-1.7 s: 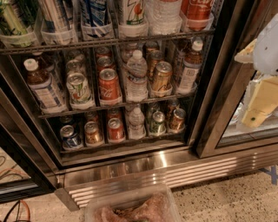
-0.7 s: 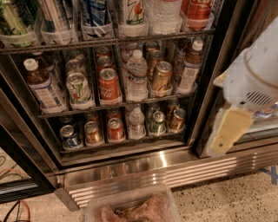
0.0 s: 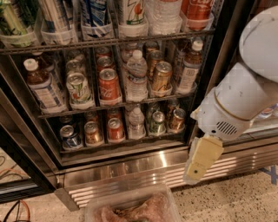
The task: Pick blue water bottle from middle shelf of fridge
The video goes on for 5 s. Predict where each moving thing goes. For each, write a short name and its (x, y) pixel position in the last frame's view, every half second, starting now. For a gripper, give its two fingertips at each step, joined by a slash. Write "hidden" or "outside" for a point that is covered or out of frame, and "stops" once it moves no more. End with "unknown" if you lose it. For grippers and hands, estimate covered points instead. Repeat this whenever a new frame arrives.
robot gripper: (189, 182)/(192, 116) (179, 194)/(183, 126) (163, 204)/(172, 139) (145, 213)/(160, 153) (127, 220)/(148, 167) (108, 220)/(134, 174) (101, 220)/(130, 175) (95, 220)/(128, 172) (83, 217)/(119, 169) (77, 206)/(116, 161) (68, 194)/(111, 151)

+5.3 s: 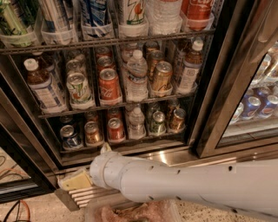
robot gripper: (60, 185)/(106, 144) (50, 177)/(97, 137) (39, 169)/(88, 130) (30, 163)/(80, 125) (24, 160)/(75, 122) (20, 162)/(73, 121) (19, 158)/(76, 121) (35, 141)/(75, 121) (38, 132)/(74, 117) (33, 129)/(72, 112) (25, 127)/(66, 107)

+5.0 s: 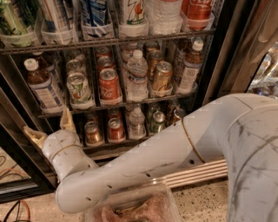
robot gripper: (25, 127)/(66, 107) (27, 122)/(63, 103) (30, 118)/(64, 100) (31, 115)/(64, 96) (30, 111)/(62, 93) (30, 107)/(61, 89) (30, 102)/(60, 85) (34, 100)/(60, 84) (35, 99)/(60, 86) stops

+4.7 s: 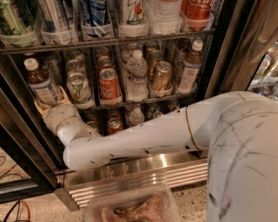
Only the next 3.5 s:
tea bottle with blue label: (43, 86) (47, 86) (48, 86) (48, 86) (48, 85) (49, 87) (52, 90) (56, 94)
tea bottle with blue label: (44, 75) (45, 76) (46, 76) (46, 76) (46, 76) (44, 77) (42, 82) (41, 86)
robot gripper: (35, 98)/(60, 86) (36, 97)/(61, 85) (36, 96)/(62, 84) (35, 94)/(61, 82) (34, 93)/(61, 82) (34, 94)/(61, 83) (35, 100)/(64, 89) (36, 108)/(66, 98)

